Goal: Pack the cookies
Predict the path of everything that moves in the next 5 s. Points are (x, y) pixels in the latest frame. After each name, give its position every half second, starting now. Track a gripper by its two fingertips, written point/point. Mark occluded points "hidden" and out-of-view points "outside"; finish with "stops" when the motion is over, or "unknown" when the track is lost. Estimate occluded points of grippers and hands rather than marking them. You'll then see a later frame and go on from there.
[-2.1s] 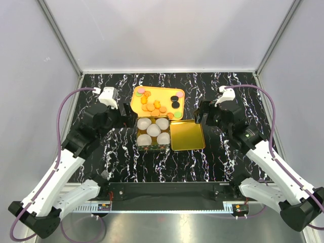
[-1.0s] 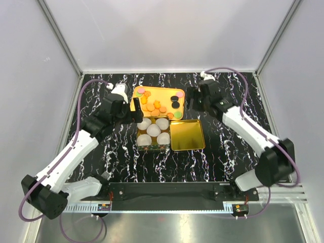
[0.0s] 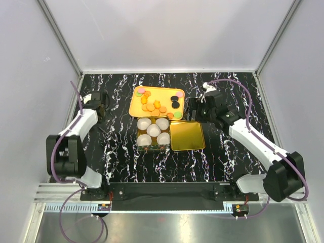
metal tongs: (100, 127) (100, 127) (101, 122) (102, 118) (106, 113) (123, 106) (148, 101) (164, 101) (170, 103) stops
robot's left gripper: (94, 129)/(108, 120) (95, 132)/(109, 124) (99, 127)/(107, 122) (96, 122)/(104, 118) (94, 117)/(104, 114) (114, 108)/(124, 107) (140, 104)/(149, 105) (158, 102)/(166, 103) (162, 105)/(170, 106) (164, 105)/(172, 106) (164, 106)/(172, 107)
robot's right gripper: (184, 116)/(199, 116) (186, 114)/(201, 114) (186, 116)/(202, 116) (187, 117)/(202, 117) (186, 117)/(202, 117) (186, 118)/(201, 118) (189, 118)/(205, 118) (194, 119)/(211, 119) (196, 120)/(213, 120) stops

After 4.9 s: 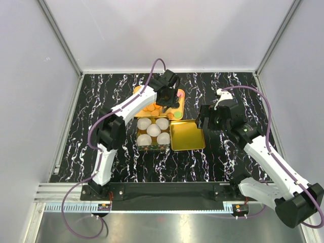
metal tongs: (172, 104) (171, 104) (171, 102) (168, 104) (159, 110) (150, 115) (140, 128) (138, 131) (138, 132) (139, 128) (147, 113)
black sandwich cookie: hidden hidden (176, 96) (173, 99) (165, 102) (157, 105) (148, 117) (145, 121) (144, 123) stops
robot's left gripper: (164, 106)/(172, 107) (165, 106)/(172, 107) (166, 103)/(172, 104) (163, 107)/(169, 108) (157, 107)/(162, 108) (142, 119)/(148, 120) (133, 131)/(140, 132) (130, 136)/(137, 137) (130, 135)/(138, 136) (131, 130)/(138, 132) (139, 116)/(147, 118)

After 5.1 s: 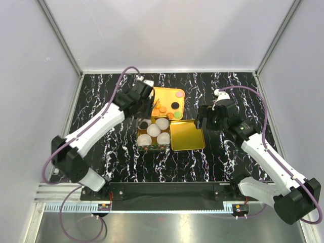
metal tongs: (148, 111) (142, 102) (141, 101) (142, 102) (141, 105) (141, 105) (141, 103) (140, 103) (140, 102) (139, 101) (139, 105)
robot's left gripper: (140, 114)/(148, 115) (136, 104)/(144, 104) (136, 105)/(143, 106) (136, 107)/(143, 107) (136, 108)/(143, 109) (137, 108)/(143, 109) (136, 108)/(142, 108) (136, 107)/(142, 108) (136, 106)/(142, 107) (135, 104)/(141, 105) (135, 107)/(141, 108)

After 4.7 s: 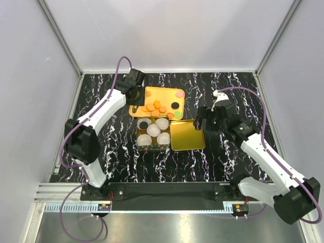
metal tongs: (138, 101) (140, 107) (148, 113) (152, 122) (153, 127) (153, 129) (154, 130) (154, 129) (153, 124) (147, 111) (143, 108)
orange fish-shaped cookie: hidden hidden (156, 105) (160, 114) (163, 119) (164, 121) stops
robot's left gripper: (135, 104)/(141, 104) (136, 109)/(142, 109) (142, 115)/(148, 116) (146, 126)/(152, 127) (147, 128)/(153, 130) (147, 132)/(154, 133) (148, 131)/(155, 132) (148, 131)/(155, 132) (148, 124)/(155, 126) (139, 111)/(147, 112) (137, 109)/(145, 111)

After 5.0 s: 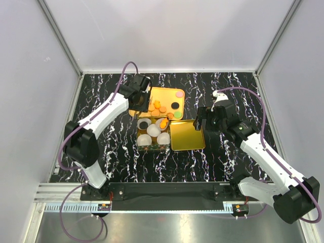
robot's left gripper: (137, 109)/(145, 111) (137, 113)/(145, 114) (139, 113)/(146, 115) (139, 114)/(146, 115) (141, 114)/(146, 115) (143, 114)/(148, 114) (145, 115)/(149, 116) (145, 115)/(149, 116) (145, 116)/(149, 117) (144, 112)/(148, 113) (141, 109)/(145, 110)

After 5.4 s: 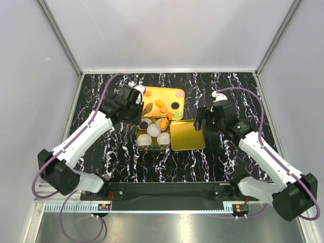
metal tongs: (139, 117) (138, 127) (139, 133) (139, 135) (140, 136) (140, 136) (139, 131) (137, 119) (139, 105) (143, 100) (148, 103)
round orange cookie: (148, 107) (149, 118) (151, 125) (152, 128) (153, 130) stops
robot's left gripper: (136, 120)/(140, 121) (134, 129)/(138, 131) (136, 136)/(140, 137) (136, 139)/(140, 141) (136, 140)/(141, 141) (136, 140)/(141, 142) (134, 135)/(140, 137) (133, 123)/(139, 125) (134, 104)/(140, 105) (139, 103)/(144, 104) (146, 107)/(151, 108)

